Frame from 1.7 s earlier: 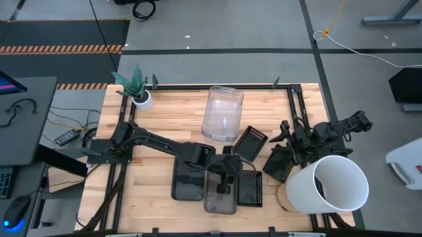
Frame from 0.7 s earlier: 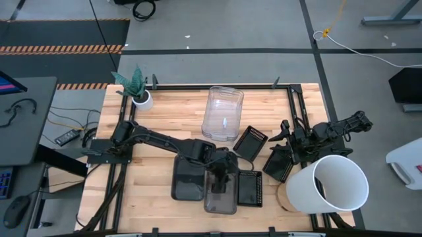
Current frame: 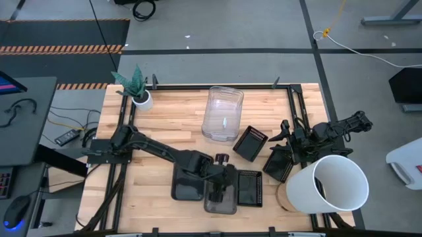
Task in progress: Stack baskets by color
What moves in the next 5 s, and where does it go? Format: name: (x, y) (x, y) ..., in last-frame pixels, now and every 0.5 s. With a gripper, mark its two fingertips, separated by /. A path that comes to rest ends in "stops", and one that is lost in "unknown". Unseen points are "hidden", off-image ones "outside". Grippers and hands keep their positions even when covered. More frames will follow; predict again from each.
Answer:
translucent gray lid: (221, 190) (220, 191) (220, 193) (220, 194) (220, 194) (215, 189) (201, 177) (187, 173) (184, 179) (184, 183) (184, 183)
dark gray container: (189, 177) (189, 177) (189, 177) (189, 177) (189, 177) (188, 177) (187, 178) (187, 178) (185, 182) (184, 185) (184, 186)
robot's left gripper: (230, 176)/(229, 183) (225, 158)/(225, 168) (222, 159)/(222, 167) (222, 166)/(222, 174) (218, 168)/(218, 173) (218, 170)/(218, 170) (196, 150)/(196, 150) (184, 152)/(184, 152) (185, 154)/(185, 155) (186, 163)/(186, 164) (186, 156)/(184, 165)

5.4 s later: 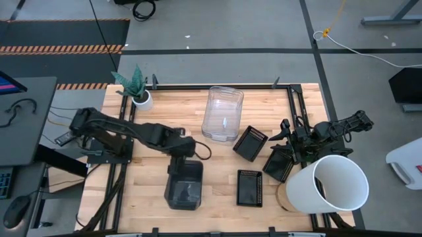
dark gray container: (185, 186) (185, 186) (185, 186) (185, 186) (185, 183) (186, 179) stops
robot's left gripper: (185, 151)/(184, 161) (186, 152)/(186, 162) (185, 166)/(184, 173) (185, 187)/(185, 199) (182, 193)/(182, 205) (181, 197)/(181, 199) (179, 196)/(179, 196) (181, 195)/(181, 200) (188, 187)/(187, 198) (191, 183)/(190, 188) (183, 171)/(182, 173)

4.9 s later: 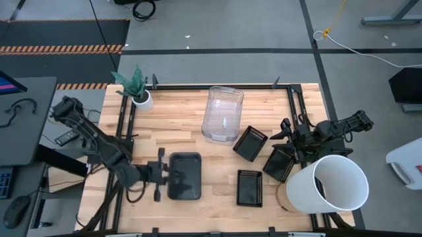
robot's left gripper: (184, 174)/(184, 176) (178, 159)/(178, 159) (169, 145)/(169, 145) (166, 140)/(166, 141) stops
robot's right gripper: (271, 146)/(269, 139) (270, 146)/(268, 140) (266, 148)/(264, 141) (254, 153)/(253, 146) (244, 169)/(244, 162) (243, 160)/(245, 153) (242, 157)/(245, 148) (244, 159)/(246, 153) (246, 157)/(246, 157) (250, 156)/(250, 156) (254, 165)/(254, 165)

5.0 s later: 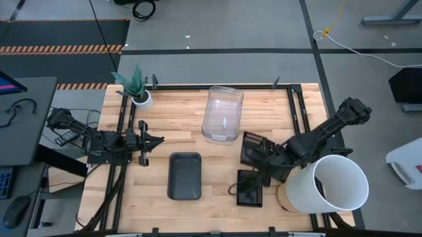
small black basket: (254, 150) (252, 165) (250, 179) (247, 182) (244, 176) stops
small black basket: (250, 188) (249, 187) (249, 187) (247, 183) (244, 176) stops
small black basket: (280, 163) (280, 163) (280, 163) (280, 163) (280, 163) (280, 163) (279, 163) (279, 164) (276, 163) (262, 167) (250, 171)
robot's right gripper: (254, 165)/(254, 165) (255, 191)/(255, 191) (253, 201)/(253, 201) (250, 200)/(249, 198) (242, 194)/(242, 186) (262, 170)/(262, 161) (272, 161)/(269, 155) (273, 160)/(269, 156) (270, 154)/(270, 153) (250, 164)/(249, 164) (240, 170)/(240, 170)

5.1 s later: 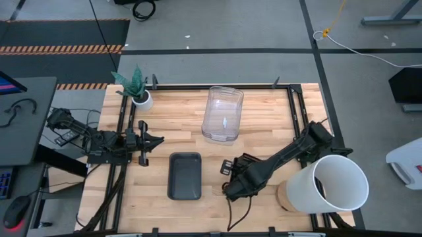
robot's right gripper: (240, 170)/(239, 170) (239, 172)/(237, 171) (241, 175)/(235, 172) (237, 174)/(233, 168) (238, 165)/(236, 158) (253, 150)/(252, 144) (257, 150)/(255, 143) stops

